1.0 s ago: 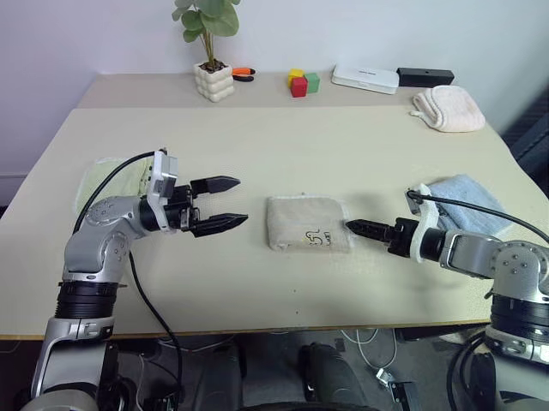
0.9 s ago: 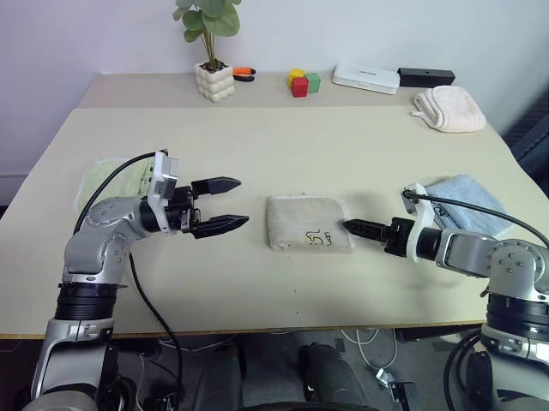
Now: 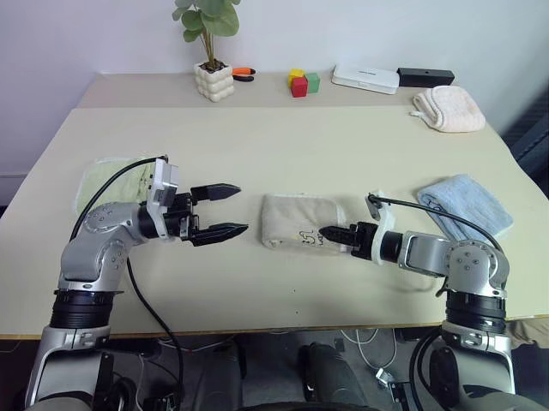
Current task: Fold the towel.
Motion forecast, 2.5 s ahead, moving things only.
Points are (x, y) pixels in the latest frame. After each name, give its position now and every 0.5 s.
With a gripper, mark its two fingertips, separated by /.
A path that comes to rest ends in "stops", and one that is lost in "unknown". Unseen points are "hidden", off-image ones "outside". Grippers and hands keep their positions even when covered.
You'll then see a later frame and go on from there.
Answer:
beige folded towel: (305, 223) (379, 200) (473, 172) (485, 189) (483, 198) (484, 199)
left gripper: (241, 189)/(249, 226) (243, 185)/(250, 221) (245, 180)/(253, 217) stops
right gripper: (318, 231)/(322, 235) (394, 203)/(395, 209) (487, 169)/(485, 177) (493, 193)/(492, 199) (484, 208)/(484, 217) (479, 205)/(479, 219)

